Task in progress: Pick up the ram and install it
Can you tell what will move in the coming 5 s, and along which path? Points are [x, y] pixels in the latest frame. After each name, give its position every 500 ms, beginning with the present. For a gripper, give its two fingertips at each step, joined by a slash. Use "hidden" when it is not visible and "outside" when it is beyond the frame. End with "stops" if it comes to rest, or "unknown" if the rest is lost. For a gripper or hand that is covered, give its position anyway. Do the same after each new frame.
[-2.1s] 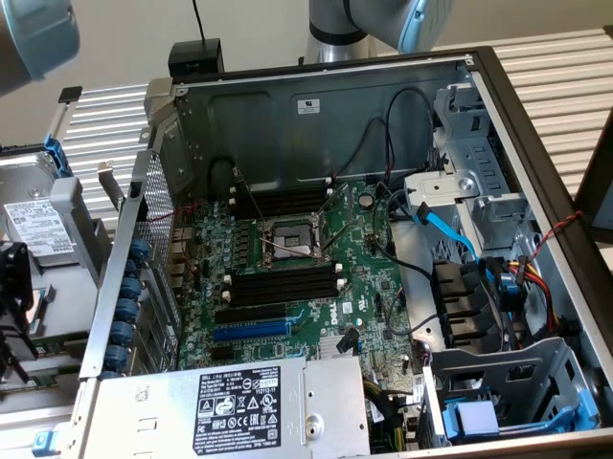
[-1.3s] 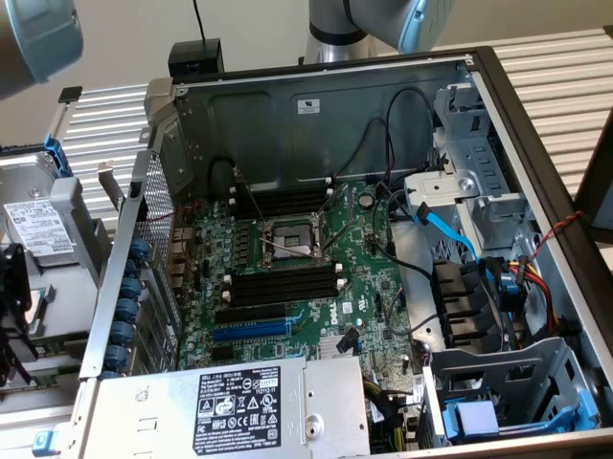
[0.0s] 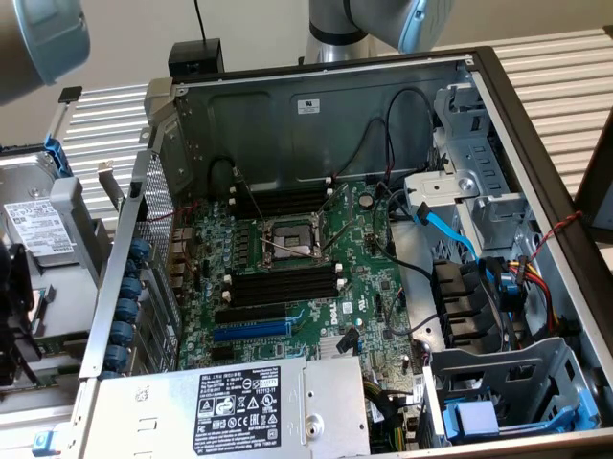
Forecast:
black robot gripper: [35, 384]/[41, 360] [38, 384]/[44, 359] [41, 384]/[46, 359] [43, 383]/[48, 359] [44, 383]/[48, 360] [44, 383]/[49, 360] [44, 383]/[49, 361] [44, 381]/[48, 363] [44, 376]/[47, 367] stops

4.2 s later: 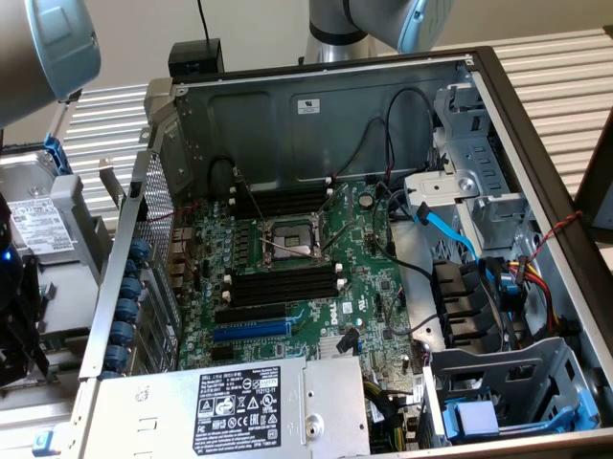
green RAM stick: [23, 377] [23, 376] [23, 376] [23, 376] [22, 374] [19, 370] [17, 367] [15, 364] [13, 356] [10, 343] [8, 330]
black robot gripper: [44, 374]/[46, 369] [44, 374]/[46, 369] [43, 373]/[45, 369] [43, 373]/[45, 368] [41, 371]/[43, 366] [39, 367]/[41, 363] [36, 364]/[38, 359] [33, 361]/[35, 356] [32, 359]/[34, 354] outside outside

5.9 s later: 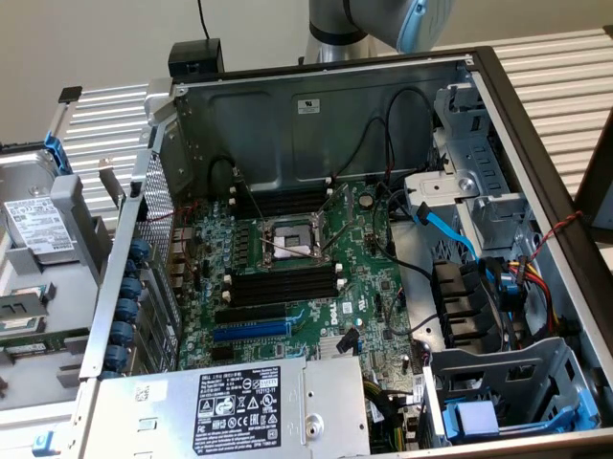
green RAM stick: [4, 307] [3, 296] [2, 286] [1, 280] [1, 277] hidden hidden hidden hidden hidden hidden

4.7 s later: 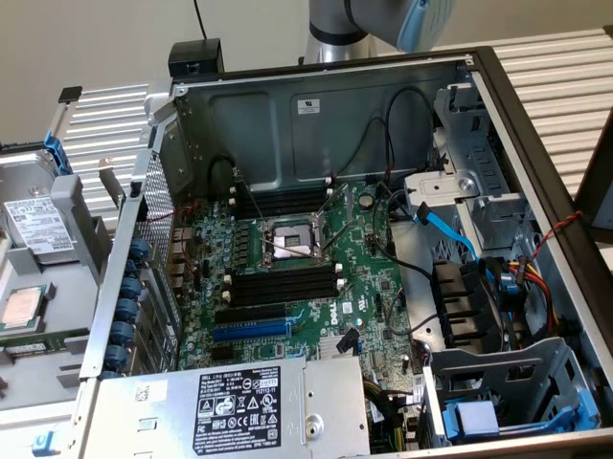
green RAM stick: hidden hidden hidden hidden hidden [1, 201] [2, 197] [4, 192] [10, 189] [24, 186] [41, 183]
black robot gripper: outside outside outside outside outside outside outside [0, 189]/[1, 186] [11, 186]/[13, 183] [29, 184]/[32, 180] [50, 181]/[53, 177]

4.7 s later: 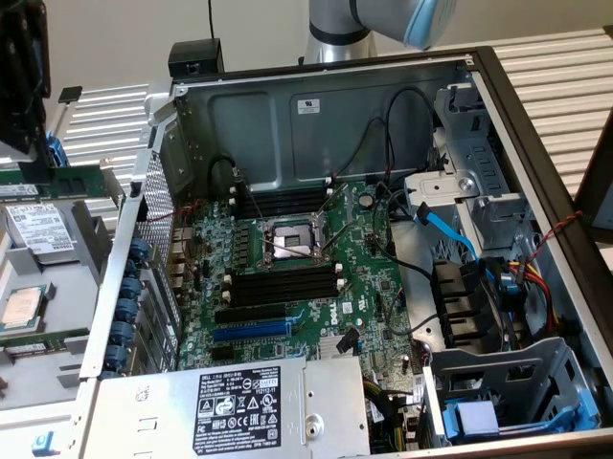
green RAM stick: [30, 185] [49, 182] [70, 178] [94, 173] [116, 166] [139, 160] [164, 156] [185, 153] [207, 149] [225, 146] [238, 144]
black robot gripper: [36, 183]/[39, 179] [59, 180]/[61, 176] [83, 176]/[85, 172] [109, 170]/[111, 166] [131, 163]/[133, 159] [155, 157]/[156, 153] [179, 152]/[181, 148] [202, 149]/[203, 145] [224, 145]/[225, 142] [243, 143]/[244, 139] [256, 141]/[257, 137]

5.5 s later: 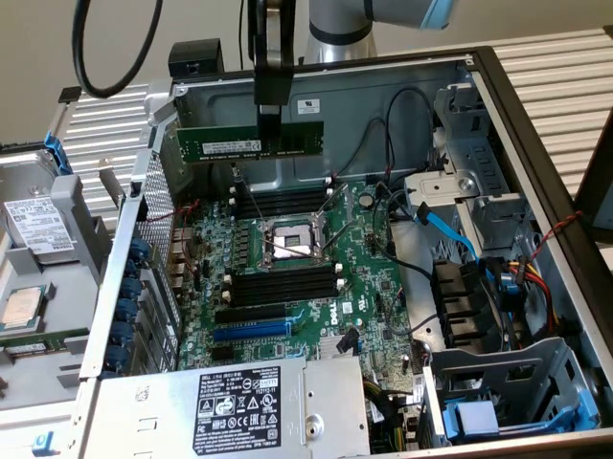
green RAM stick: [251, 142] [253, 141] [255, 140] [256, 134] [258, 123] [262, 113] [277, 107] [285, 104] [288, 103] [288, 103] [289, 111]
black robot gripper: [269, 139]/[270, 135] [271, 137]/[272, 133] [273, 135]/[274, 132] [275, 130]/[275, 126] [275, 120]/[276, 116] [278, 110]/[279, 106] [293, 103]/[294, 99] [301, 100]/[302, 96] [305, 99]/[306, 96] [305, 99]/[306, 96] [306, 106]/[307, 103]

